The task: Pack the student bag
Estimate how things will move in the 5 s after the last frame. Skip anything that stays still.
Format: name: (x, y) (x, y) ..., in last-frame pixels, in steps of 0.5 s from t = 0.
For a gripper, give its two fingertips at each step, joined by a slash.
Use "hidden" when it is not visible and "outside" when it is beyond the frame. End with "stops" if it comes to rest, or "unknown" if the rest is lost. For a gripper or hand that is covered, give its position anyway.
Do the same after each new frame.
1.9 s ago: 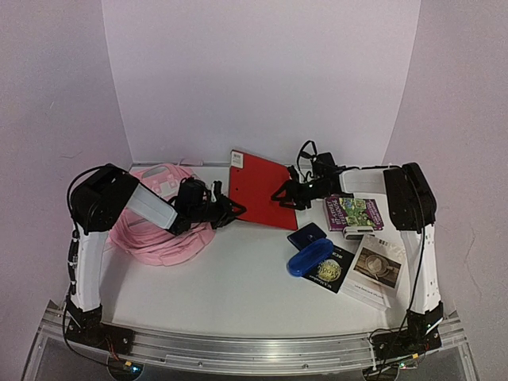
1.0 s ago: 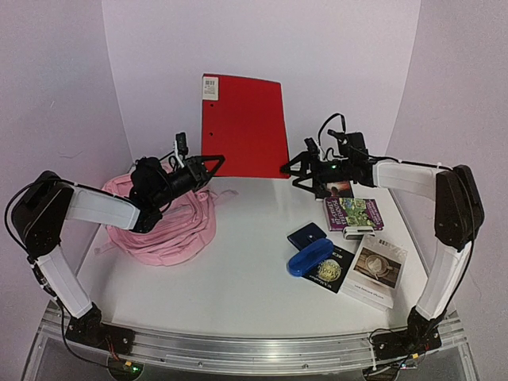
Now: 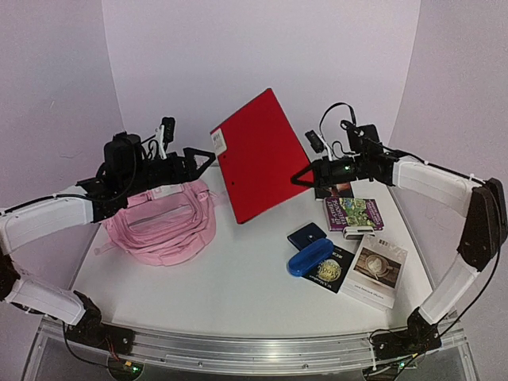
red binder: (262, 156) (257, 207) (252, 219) (241, 187) (248, 175) (254, 177) (260, 186) (270, 191) stops
left gripper: (215, 156)/(208, 162) (212, 185)/(203, 187) (207, 208)/(200, 207) (196, 187)/(192, 186) (197, 174)/(193, 174) (200, 174)/(196, 174) (193, 176)/(188, 179) (179, 226)/(173, 226) (174, 248)/(167, 247) (173, 243)/(167, 243) (173, 243)/(168, 242)
right gripper: (291, 180)/(296, 182) (309, 221)/(313, 219) (314, 224)/(320, 223) (323, 185)/(323, 194) (314, 187)/(318, 190) (309, 188)/(314, 190) (305, 192)/(310, 194) (307, 197)/(311, 199) stops

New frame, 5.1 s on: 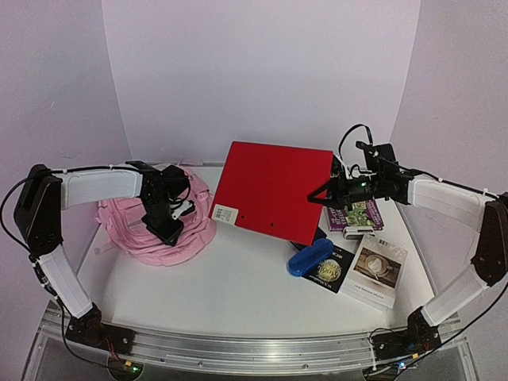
red binder: (271, 191) (272, 192) (268, 197) (247, 200) (226, 204) (212, 206) (203, 208) (193, 210) (187, 212) stops
pink backpack: (157, 214) (157, 214) (159, 213) (164, 210) (168, 208) (173, 208) (177, 211) (182, 213) (184, 216) stops
left gripper: (175, 245)/(169, 244) (173, 249)/(169, 248) (174, 236)/(171, 236) (181, 207)/(178, 207) (187, 177)/(184, 179) (193, 165)/(190, 167) (199, 170)/(196, 171) (205, 174)/(201, 175) (207, 177)/(204, 179) (206, 180)/(202, 182) (205, 181)/(202, 183)
right gripper: (307, 198)/(311, 201) (307, 199)/(311, 201) (303, 202)/(307, 205) (280, 206)/(285, 210) (257, 209)/(263, 214) (240, 212)/(246, 218) (226, 214)/(232, 219) (212, 216)/(217, 221) (205, 212)/(213, 221) (208, 200)/(225, 219) (228, 208)/(233, 213)

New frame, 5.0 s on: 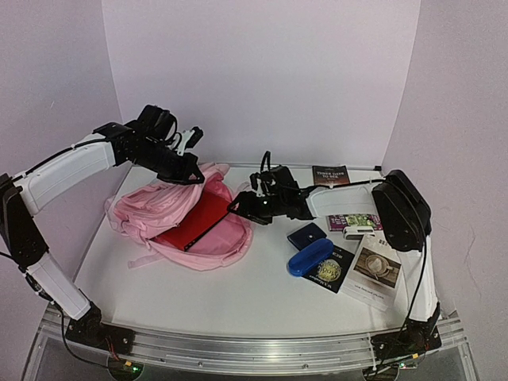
pink backpack: (183, 217) (183, 217) (180, 218) (180, 219) (174, 219) stops
white book with coffee cover: (375, 271) (375, 271) (375, 271) (375, 271) (375, 271) (375, 271) (375, 271) (375, 271) (345, 268) (336, 266) (333, 265)
blue glasses case: (310, 257) (310, 257) (310, 257) (310, 257) (310, 257) (310, 257) (310, 257) (310, 257) (296, 252) (295, 253) (289, 254)
black book with gold emblem: (328, 268) (328, 268) (328, 268) (328, 268) (328, 268) (328, 268) (328, 268) (328, 268) (313, 261) stops
dark blue wallet: (306, 237) (306, 237) (306, 237) (306, 237) (306, 237) (306, 237) (306, 237) (306, 237) (295, 230) stops
left gripper: (205, 181)/(202, 183) (204, 181)/(201, 183) (202, 185)/(199, 186) (201, 187)/(198, 189) (200, 201)/(197, 202) (217, 216)/(205, 216) (254, 221)/(242, 224) (272, 229)/(259, 232) (295, 247)/(280, 249) (318, 265)/(300, 269) (324, 271)/(305, 275)
right gripper: (228, 208)/(233, 213) (228, 210)/(233, 217) (228, 212)/(233, 221) (234, 219)/(241, 233) (240, 195)/(247, 203) (293, 180)/(301, 185) (382, 222)/(388, 225) (397, 278)/(395, 269) (374, 286)/(371, 274) (359, 272)/(359, 259) (352, 269)/(357, 259)

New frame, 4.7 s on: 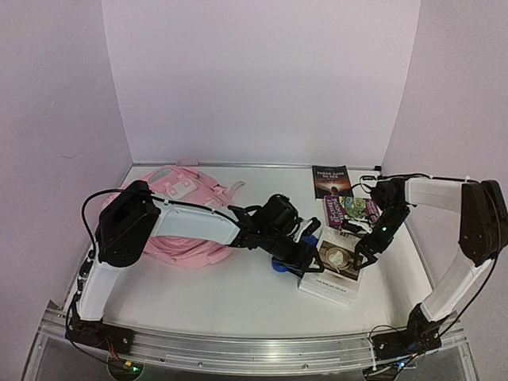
white book with coffee cover: (334, 266) (332, 264) (332, 261) (329, 245) (318, 219) (310, 205) (303, 192) (303, 189) (302, 186) stops
blue glasses case: (294, 253) (286, 254) (280, 255) stops
left gripper: (324, 270)/(305, 275) (324, 272)/(305, 276) (322, 274)/(307, 276) (314, 265)/(307, 268) (302, 243)/(296, 246) (290, 231)/(285, 234) (280, 220)/(275, 223) (280, 217)/(275, 219) (280, 214)/(275, 216) stops
right gripper: (355, 268)/(356, 255) (350, 269)/(358, 261) (346, 265)/(357, 260) (349, 238)/(357, 234) (356, 201)/(366, 202) (353, 197)/(361, 200) (350, 192)/(356, 196) (346, 178)/(348, 185) (343, 163)/(340, 174) (328, 174)/(335, 182) (323, 184)/(327, 187)

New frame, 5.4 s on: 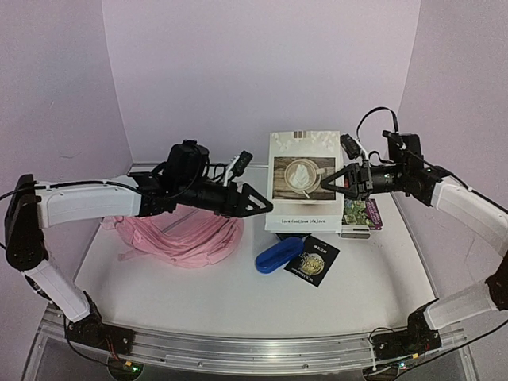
white book with coffee cover: (304, 183) (303, 189) (302, 192) (301, 193) (301, 192) (300, 193) (300, 194) (297, 196) (289, 198) (266, 205) (260, 211)
left gripper: (273, 208)/(264, 212) (226, 225)/(218, 229) (214, 244)/(207, 244) (211, 248)/(205, 247) (211, 245)/(207, 245) (219, 239)/(210, 239) (223, 242)/(215, 241) (222, 241)/(217, 241) (221, 227)/(217, 228) (220, 198)/(217, 199) (220, 202)/(216, 203)
right gripper: (321, 184)/(325, 187) (316, 190)/(321, 193) (315, 193)/(320, 195) (315, 193)/(320, 196) (315, 193)/(320, 195) (314, 193)/(319, 196) (313, 194)/(318, 197) (311, 196)/(315, 198) (302, 199)/(307, 201) (279, 205)/(284, 208) (272, 210)/(277, 213)

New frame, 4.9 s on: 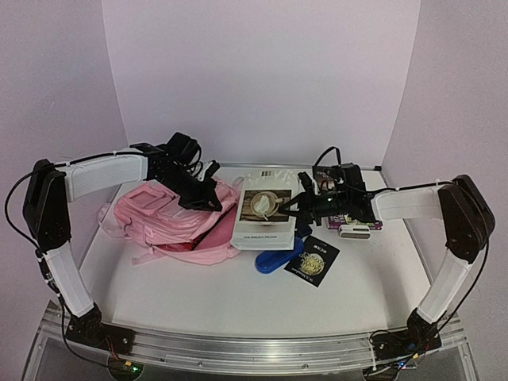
red binder: (185, 221) (193, 214) (194, 217) (200, 221) (203, 223) (202, 221) (201, 221) (199, 220) (198, 221) (195, 221) (186, 218)
pink backpack: (179, 219) (184, 211) (188, 217) (194, 221) (197, 222) (195, 218) (195, 217) (193, 217) (191, 217) (190, 218) (183, 216)
white book with coffee cover: (266, 210) (235, 215) (211, 206) (189, 210) (187, 213) (193, 216) (192, 208) (193, 211) (191, 210) (179, 209) hidden
left gripper: (221, 209)/(217, 210) (213, 173)/(210, 175) (212, 180)/(209, 182) (224, 184)/(221, 186) (230, 186)/(227, 187) (217, 175)/(213, 176) (215, 174)/(212, 175) (213, 173)/(210, 175) (213, 176)/(210, 178) (214, 176)/(210, 178) (211, 181)/(207, 182)
right gripper: (278, 210)/(283, 212) (248, 214)/(253, 217) (220, 205)/(225, 209) (198, 210)/(203, 214) (200, 213)/(205, 218) (212, 195)/(219, 225) (208, 192)/(217, 220) (209, 209)/(228, 230) (207, 204)/(217, 214) (193, 212)/(199, 218) (186, 210)/(193, 217)

